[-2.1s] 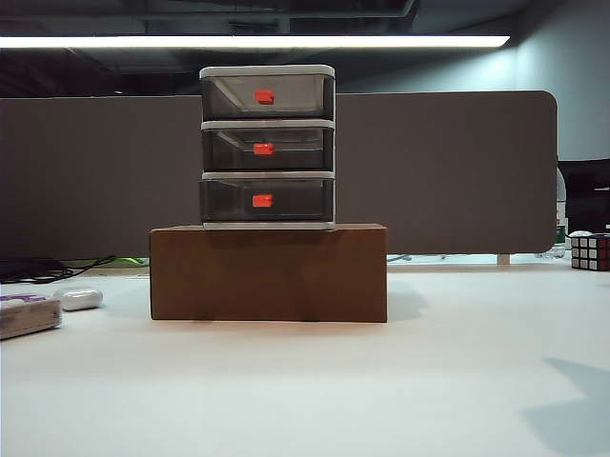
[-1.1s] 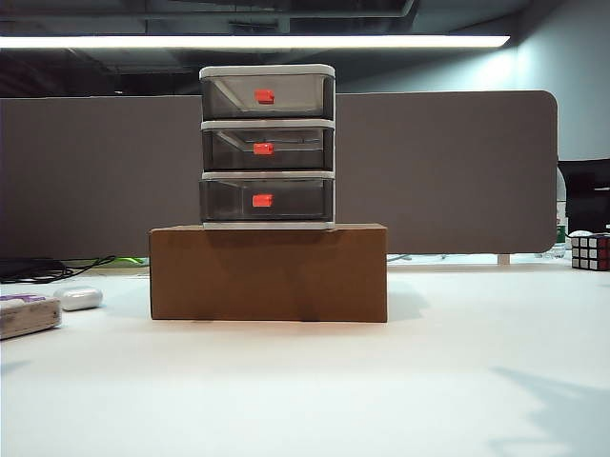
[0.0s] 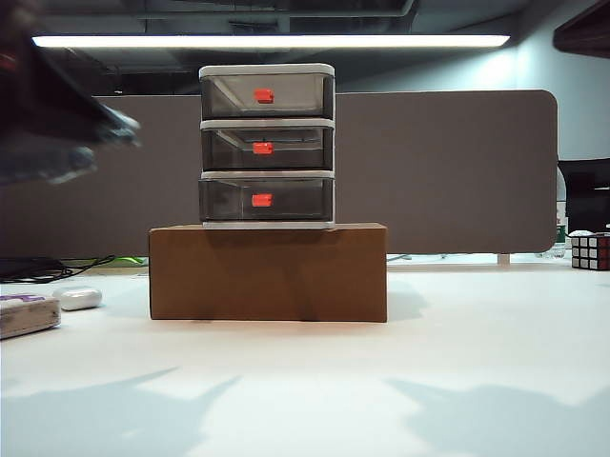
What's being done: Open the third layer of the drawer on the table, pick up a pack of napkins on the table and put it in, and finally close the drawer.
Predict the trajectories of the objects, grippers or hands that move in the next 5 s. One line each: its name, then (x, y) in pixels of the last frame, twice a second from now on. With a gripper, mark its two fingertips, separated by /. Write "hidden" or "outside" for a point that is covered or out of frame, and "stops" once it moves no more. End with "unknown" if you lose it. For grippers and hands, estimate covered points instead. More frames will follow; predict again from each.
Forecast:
robot's left gripper: (95, 154)/(135, 131) (218, 165)/(278, 148) (234, 213)/(296, 211) (236, 201)/(288, 195) (252, 205)/(302, 201) (241, 204)/(276, 202) (247, 205)/(280, 202) (255, 204)/(271, 203) (261, 203)/(264, 202) (247, 215)/(251, 214) (248, 235)/(251, 235)
robot's right gripper: (557, 40)/(557, 40) (464, 112)/(465, 112) (400, 133)/(400, 134) (379, 181)/(379, 181) (361, 169)/(362, 169) (361, 168)/(361, 168) (361, 168)/(362, 168) (361, 169)/(362, 169) (362, 170)/(362, 170) (362, 170)/(362, 170) (351, 159)/(352, 159)

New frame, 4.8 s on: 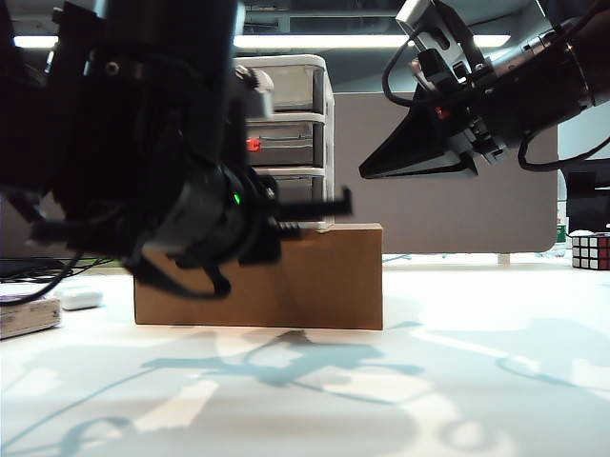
robot's left gripper: (254, 237)/(258, 237) (229, 204)/(263, 203) (232, 206)/(259, 205) (244, 208)/(268, 206) (244, 199)/(268, 196) (241, 198)/(259, 196) (248, 198)/(252, 197) (248, 198)/(252, 197) (250, 198)/(254, 197) (258, 197)/(261, 197) (234, 207)/(238, 207)
robot's right gripper: (362, 173)/(362, 173) (341, 138)/(341, 138) (338, 137)/(338, 137) (338, 137)/(338, 137) (338, 137)/(338, 137) (337, 141)/(337, 142) (337, 140)/(337, 140) (308, 84)/(308, 84) (281, 86)/(282, 87) (281, 108)/(281, 109) (281, 110)/(281, 110)

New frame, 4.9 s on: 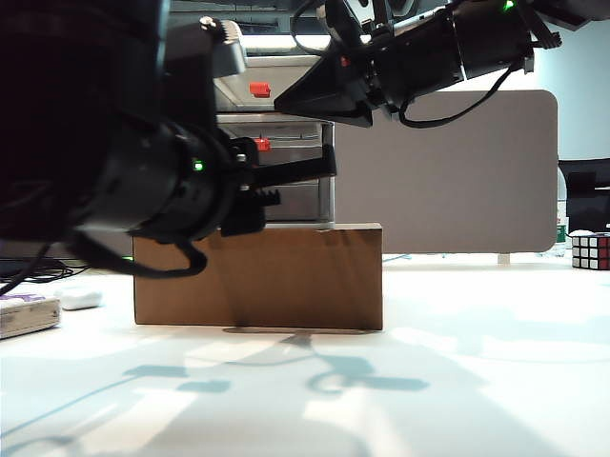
robot's left gripper: (241, 206)/(245, 205) (227, 196)/(231, 195) (215, 173)/(219, 172) (153, 101)/(156, 100) (138, 165)/(141, 164) (59, 196)/(102, 199) outside/(34, 262) (5, 261)/(52, 275) (14, 282)/(57, 296) (7, 304)/(48, 323) (11, 308)/(51, 326)
robot's right gripper: (281, 110)/(281, 110) (282, 110)/(282, 111) (281, 110)/(281, 111) (277, 124)/(278, 124) (277, 109)/(277, 110) (275, 112)/(275, 112) (282, 137)/(282, 137) (281, 137)/(288, 145) (279, 149)/(291, 157) (278, 162)/(289, 170) (256, 161)/(267, 170)

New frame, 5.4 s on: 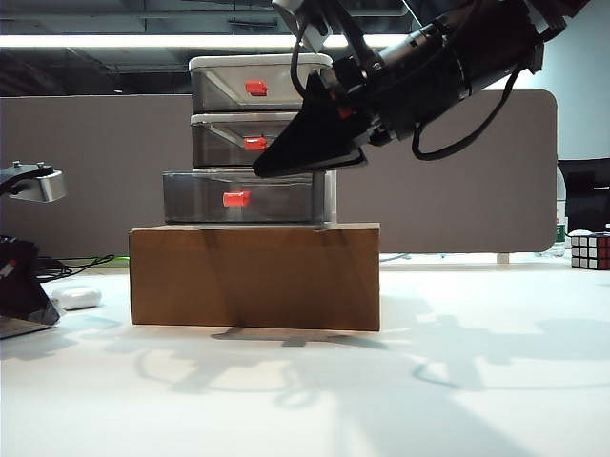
pack of napkins: (26, 315) (26, 315) (26, 315) (26, 315) (26, 317) (21, 321) (20, 267) (87, 109) (167, 62) (197, 97) (215, 108)
translucent third drawer with red handle: (246, 197) (246, 196) (241, 187) (238, 177) (235, 194) stops
robot's left gripper: (13, 304)/(53, 323) (14, 301)/(55, 319) (15, 300)/(55, 319) (15, 300)/(56, 319) (15, 303)/(56, 322) (38, 323)/(62, 333) (24, 276)/(38, 281) (142, 111)/(153, 113) (235, 73)/(242, 72) (266, 99)/(271, 102) (283, 102)/(285, 108)
robot's right gripper: (256, 173)/(260, 175) (257, 174)/(257, 174) (250, 120)/(250, 121) (253, 135)/(253, 136) (242, 121)/(264, 140) (244, 91)/(267, 112) (247, 60)/(271, 84) (256, 23)/(280, 50) outside/(320, 12) outside/(331, 13) outside/(331, 13)

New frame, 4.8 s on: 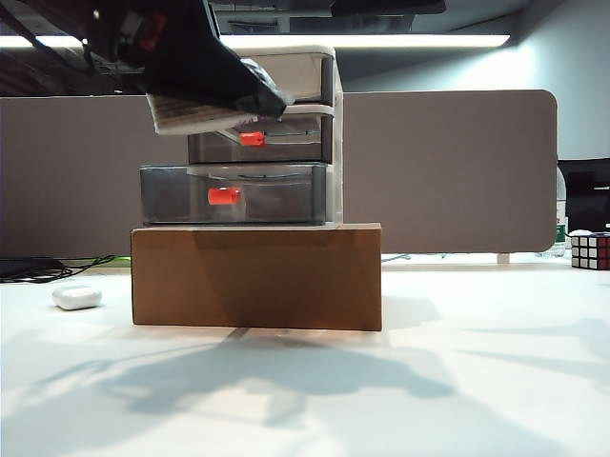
pack of napkins: (211, 101) (225, 125) (226, 128) (233, 174) (232, 195) (232, 195) (232, 195) (237, 196) (246, 196) (257, 198) (257, 198)
translucent third drawer with red handle: (235, 194) (235, 194) (235, 194) (235, 194) (235, 194) (235, 194) (235, 194) (242, 195) (251, 196) (261, 198) (261, 198)
robot's left gripper: (280, 100)/(282, 105) (289, 123)/(291, 133) (289, 123)/(292, 137) (287, 121)/(291, 142) (280, 114)/(286, 137) (214, 40)/(214, 39) (165, 200)/(164, 200) (199, 207)/(199, 207) (219, 192)/(220, 193) (233, 175)/(234, 177) (196, 121)/(196, 122)
robot's right gripper: outside/(331, 13) outside/(332, 15) outside/(332, 15) outside/(331, 14) outside/(330, 12) outside outside outside (286, 2)/(286, 3) (286, 3)/(287, 4) outside

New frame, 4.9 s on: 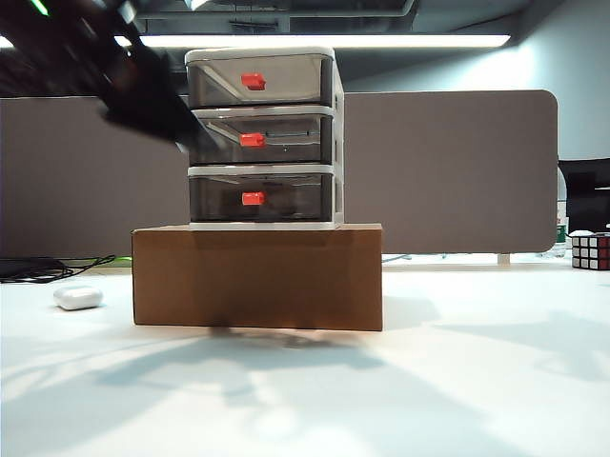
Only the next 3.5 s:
robot's left gripper: (214, 148)/(215, 149) (17, 14)/(18, 14) outside outside outside outside outside outside
robot's right gripper: outside outside (584, 80)/(584, 80) (591, 178)/(592, 178) outside outside stops

